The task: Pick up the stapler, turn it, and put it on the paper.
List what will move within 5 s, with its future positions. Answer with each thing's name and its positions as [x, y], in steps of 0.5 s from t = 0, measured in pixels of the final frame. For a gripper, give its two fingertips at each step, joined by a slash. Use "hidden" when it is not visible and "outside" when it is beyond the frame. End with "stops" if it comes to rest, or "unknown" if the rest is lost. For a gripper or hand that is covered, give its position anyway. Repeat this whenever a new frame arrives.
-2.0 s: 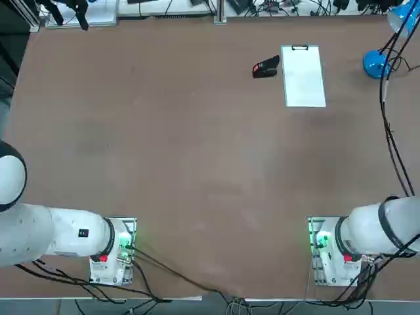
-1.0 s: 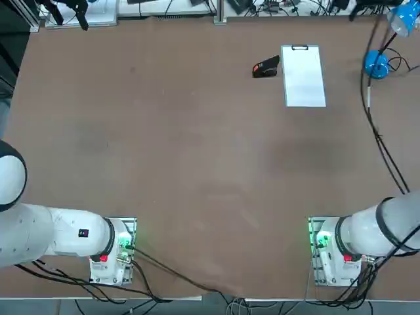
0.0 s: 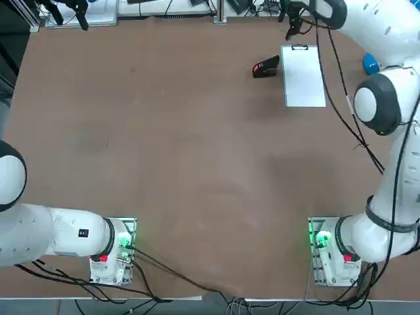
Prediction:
black stapler with red tip: [266, 68] [266, 68] [266, 68] [266, 68] [266, 68] [266, 68] [266, 67] [270, 60] [282, 54] [297, 60] [305, 67]
right gripper: [280, 21]/[287, 39] [273, 34]/[279, 51] [270, 44]/[275, 61] [267, 54]/[273, 70] [268, 57]/[273, 73] [268, 61]/[273, 73] [270, 63]/[273, 72] [272, 56]/[276, 64] [282, 47]/[288, 53] [294, 54]/[303, 54] [301, 62]/[309, 61]

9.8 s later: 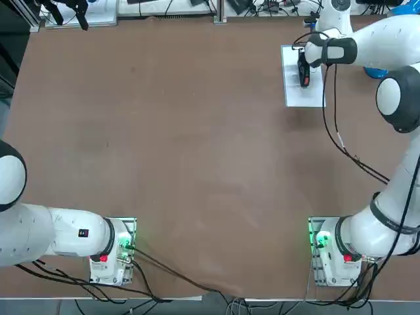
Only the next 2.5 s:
right gripper: [299, 64]/[308, 64] [299, 64]/[308, 64] [297, 62]/[311, 62] [311, 48]/[328, 48] [326, 33]/[345, 34] [337, 22]/[358, 23]

